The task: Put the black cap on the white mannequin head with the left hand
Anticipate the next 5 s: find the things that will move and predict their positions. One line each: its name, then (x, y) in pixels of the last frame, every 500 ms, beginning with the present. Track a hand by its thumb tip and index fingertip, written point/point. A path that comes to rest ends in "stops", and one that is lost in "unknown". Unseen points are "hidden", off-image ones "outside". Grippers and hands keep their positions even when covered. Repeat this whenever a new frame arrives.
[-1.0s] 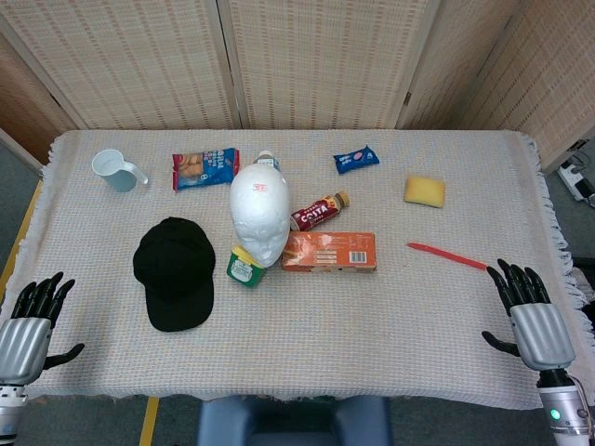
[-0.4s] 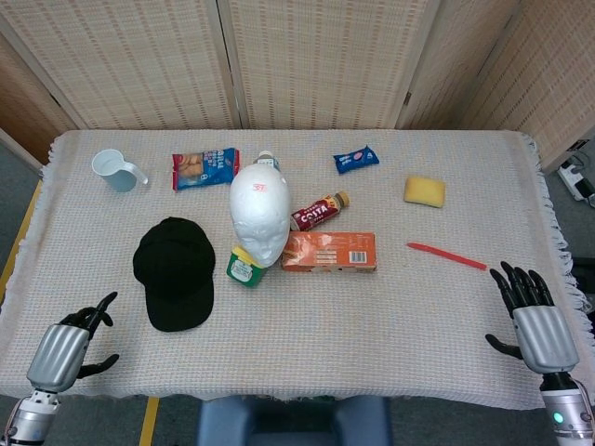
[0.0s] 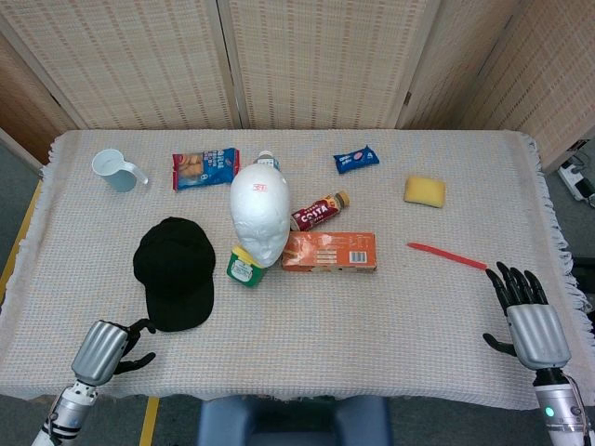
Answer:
black cap: (175, 272) (175, 272) (175, 272) (175, 272) (174, 269) (172, 258) (166, 238) (166, 205) (192, 169) (242, 158) (264, 194)
left hand: (154, 355)/(154, 331) (177, 346)/(178, 329) (180, 336)/(182, 322) (181, 329)/(183, 317) (174, 320)/(174, 306) (164, 306)/(165, 293) (145, 280)/(145, 266) (138, 244)/(136, 235) (154, 207)/(151, 199) (205, 198)/(202, 189) (233, 235)/(231, 227)
right hand: (484, 335)/(486, 269) (482, 335)/(482, 270) (480, 339)/(478, 274) (480, 338)/(481, 271) (479, 341)/(478, 274) (476, 346)/(472, 279) (474, 350)/(468, 283) (475, 352)/(470, 283) (480, 350)/(476, 281) (485, 348)/(484, 278) (493, 344)/(496, 272)

